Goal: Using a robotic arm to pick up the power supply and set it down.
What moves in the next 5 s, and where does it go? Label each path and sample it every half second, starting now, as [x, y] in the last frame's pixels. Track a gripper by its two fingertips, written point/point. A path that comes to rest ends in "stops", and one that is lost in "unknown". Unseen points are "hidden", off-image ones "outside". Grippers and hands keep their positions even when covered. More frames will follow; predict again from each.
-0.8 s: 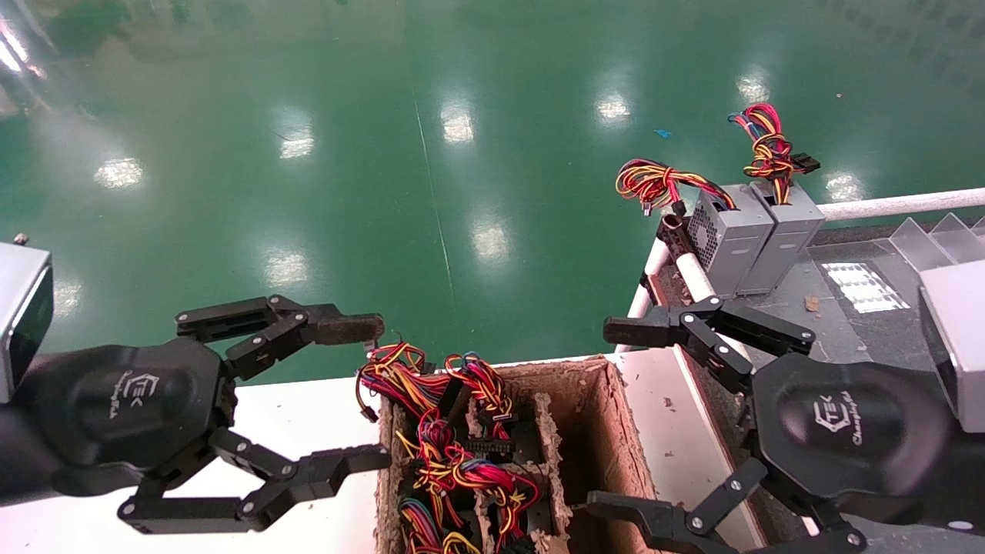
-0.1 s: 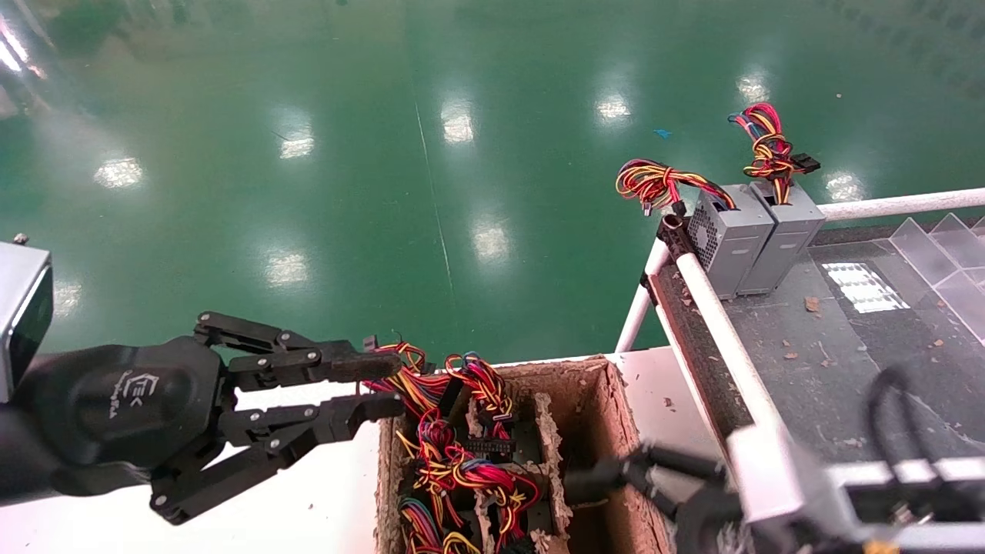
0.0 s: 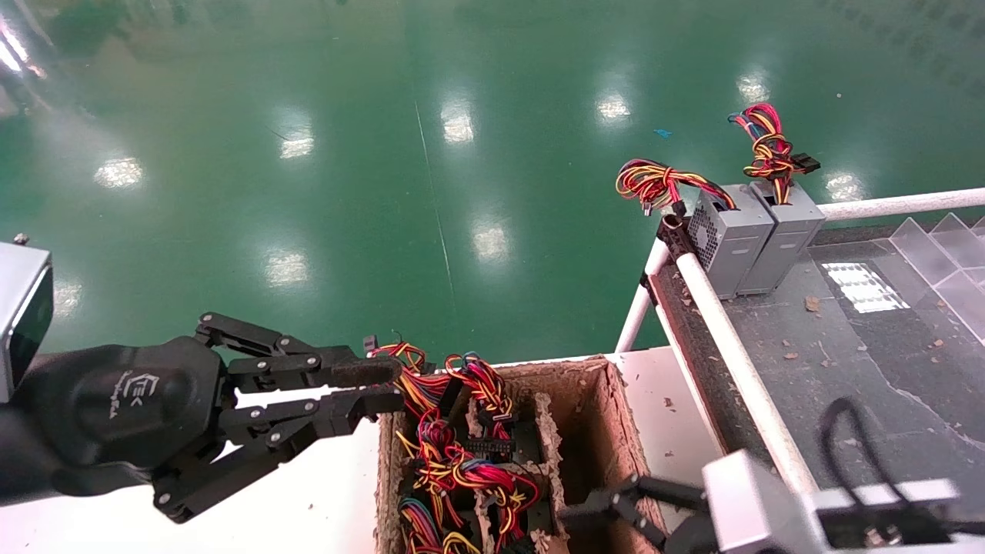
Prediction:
grey power supply with coloured cables: hidden hidden hidden hidden hidden hidden hidden [619, 505] [681, 455] [758, 393] [836, 331]
left gripper: [400, 369]/[403, 399] [400, 379]/[402, 391] [400, 379]/[402, 391] [396, 358]/[400, 415] [391, 337]/[399, 439] [378, 323]/[384, 463] [372, 317]/[378, 473] stops
right gripper: [559, 519]/[557, 552] outside outside outside outside outside outside [671, 439]/[670, 466] [736, 388]/[734, 413] [818, 325]/[814, 346] [899, 262]/[895, 280]

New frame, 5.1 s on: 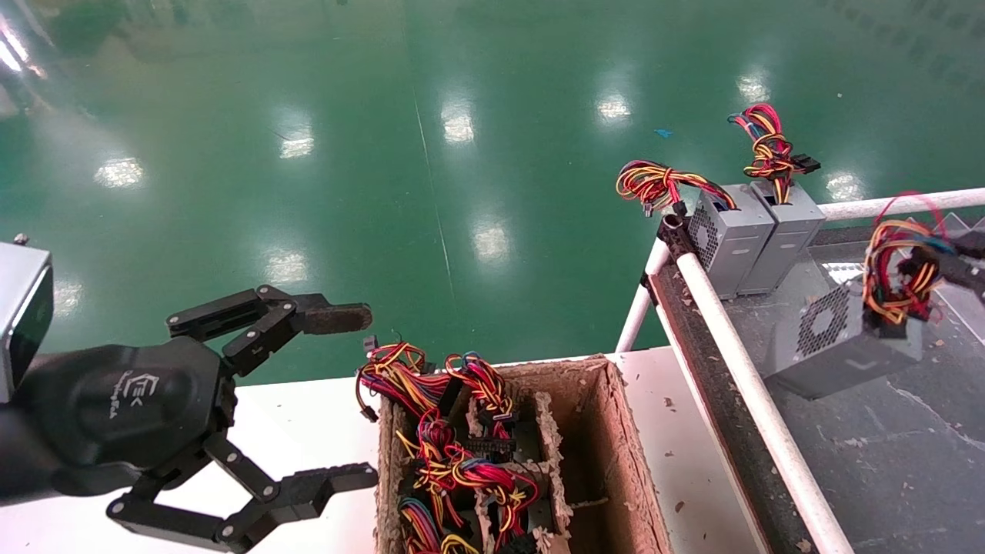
grey power supply with coloured cables: [851, 319] [882, 307] [881, 271] [841, 232] [836, 231] [833, 222] [828, 210] [823, 205] [820, 213] stops
right gripper: [916, 249]/[911, 266] [947, 240]/[942, 257] [936, 196]/[931, 212] [865, 165]/[860, 178] [847, 163]/[844, 174] [847, 135]/[843, 147] [841, 118]/[839, 131] [840, 106]/[831, 126] [857, 96]/[820, 137] [885, 91]/[817, 154] [895, 80]/[814, 150]

